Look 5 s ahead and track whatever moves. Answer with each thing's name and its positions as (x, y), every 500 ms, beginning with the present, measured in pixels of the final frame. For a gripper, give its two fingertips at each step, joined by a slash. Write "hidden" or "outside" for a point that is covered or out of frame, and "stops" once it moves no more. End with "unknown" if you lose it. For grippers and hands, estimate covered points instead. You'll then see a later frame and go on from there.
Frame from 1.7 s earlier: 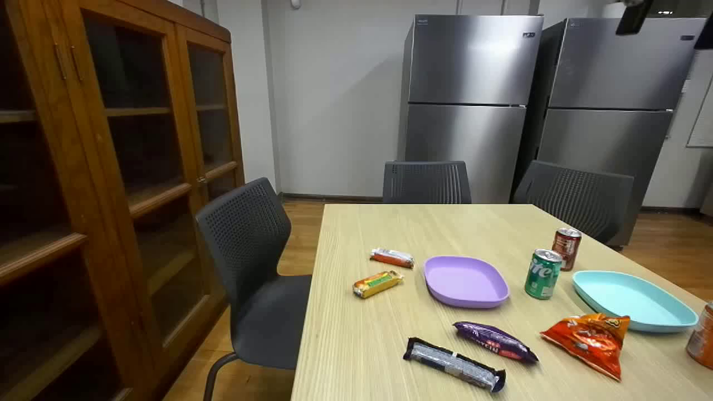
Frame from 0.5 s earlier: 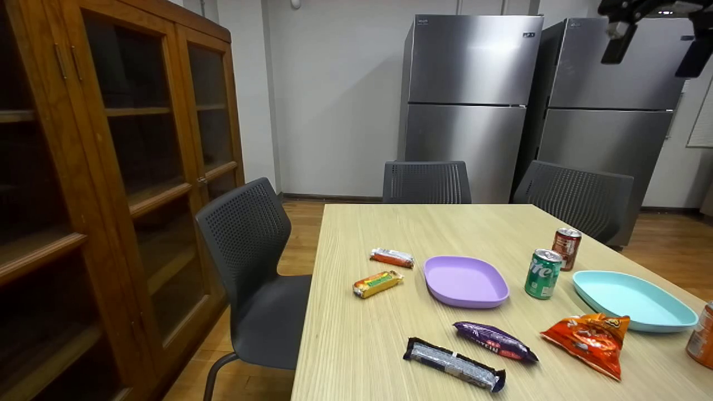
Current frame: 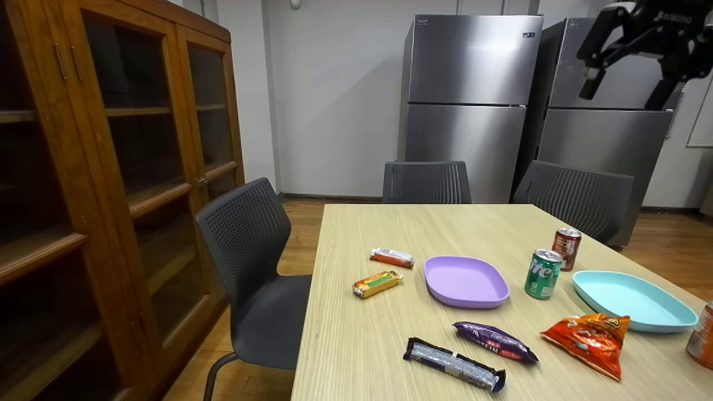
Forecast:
gripper: (648, 109)/(589, 100) (654, 132)/(596, 124) (658, 150)/(599, 141) (654, 161)/(596, 152) (654, 161)/(596, 152) (650, 176)/(593, 166) (642, 190)/(588, 180) (628, 199)/(579, 190) (616, 210)/(571, 201) (605, 222)/(564, 213) (599, 233)/(560, 224)

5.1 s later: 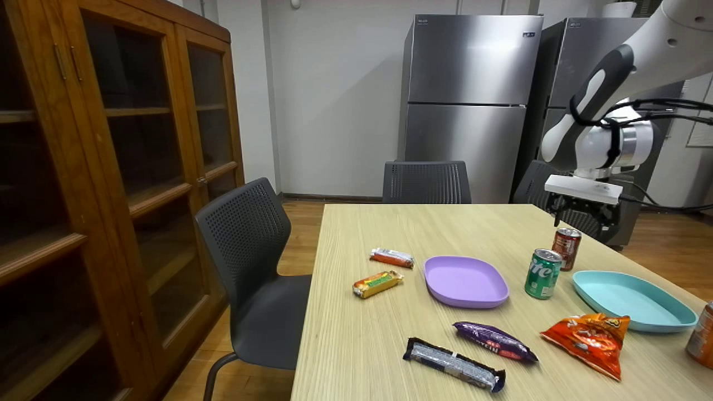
dark red soda can: (566, 250) (566, 250) (566, 250) (565, 244) (581, 236) (604, 245) (623, 255) (638, 264) (643, 269) (643, 272) (643, 276)
gripper: (598, 236)/(559, 227) (594, 242)/(555, 234) (583, 244)/(557, 238) (582, 240)/(557, 234) (598, 230)/(572, 223) (626, 238)/(597, 231) (654, 254)/(621, 245) (667, 262)/(633, 252) (667, 265)/(633, 255) stops

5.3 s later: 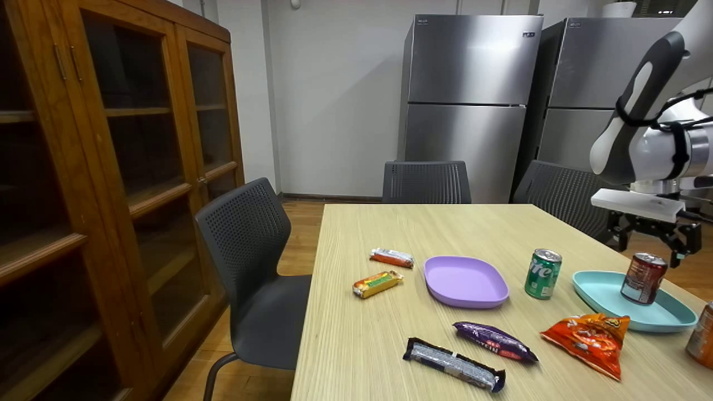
gripper: (674, 265)/(625, 252) (676, 239)/(626, 226) (692, 222)/(634, 213) outside/(653, 221) outside/(655, 221) outside/(680, 242) outside/(692, 268) outside/(696, 292) outside/(702, 307) outside/(700, 313) outside/(703, 318)

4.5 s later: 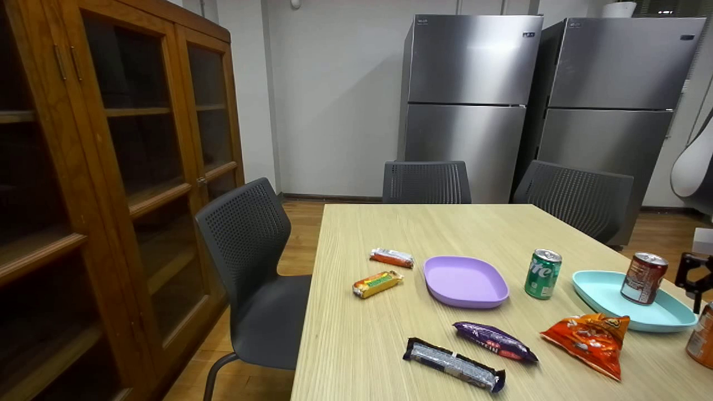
orange soda can: (707, 336) (708, 336) (702, 326) (684, 303) (662, 281) (627, 266) (607, 268) stops
gripper: outside/(700, 313) outside/(703, 318) outside/(695, 309) outside/(680, 284) (689, 274)/(645, 266) (651, 257)/(614, 252) (628, 260)/(595, 256) (625, 261)/(588, 257) (631, 242)/(584, 238) (629, 224)/(581, 221) (634, 223)/(586, 221)

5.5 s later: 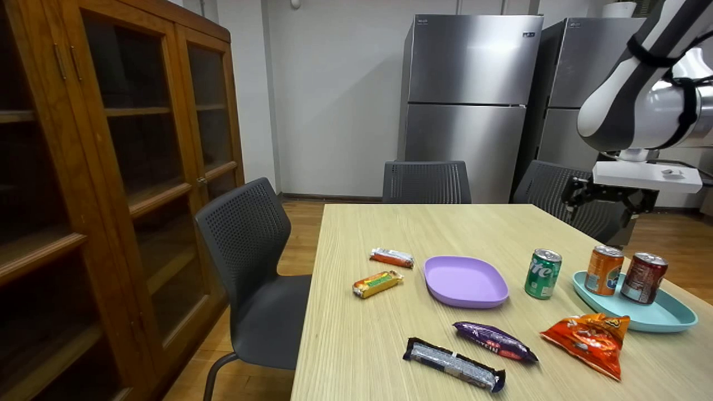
green Sprite can: (543, 274) (543, 274) (543, 274) (543, 274) (543, 274) (545, 273) (559, 268) (587, 265) (608, 268) (629, 272) (640, 276)
gripper: (620, 225)/(573, 220) (590, 231)/(546, 227) (575, 246)/(533, 243) (570, 256)/(529, 252) (562, 261)/(527, 258) (559, 265)/(532, 264) (571, 254)/(543, 253) (606, 254)/(576, 253) (643, 262)/(610, 259) (660, 263)/(624, 257) (660, 265)/(626, 259)

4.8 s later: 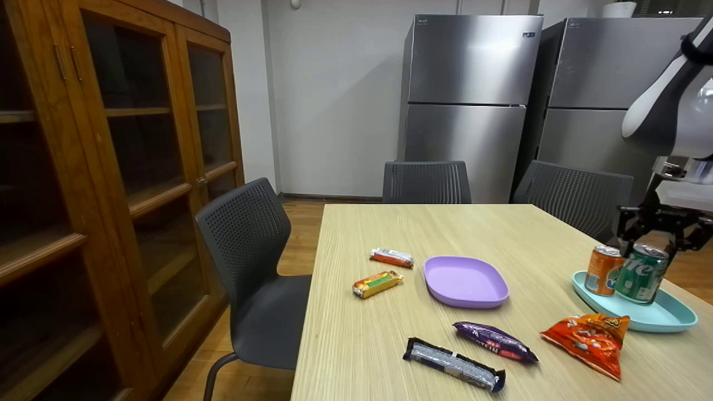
green Sprite can: (642, 274) (636, 280) (631, 286) stops
gripper: (661, 263)/(626, 257) (657, 270)/(623, 264) (649, 277)/(616, 272) (655, 275)/(611, 269) (657, 255)/(609, 251) (641, 234)/(595, 232) (623, 229)/(579, 229) (620, 231)/(576, 232) (616, 231)/(572, 232) (586, 227)/(545, 229) (541, 226)/(506, 231)

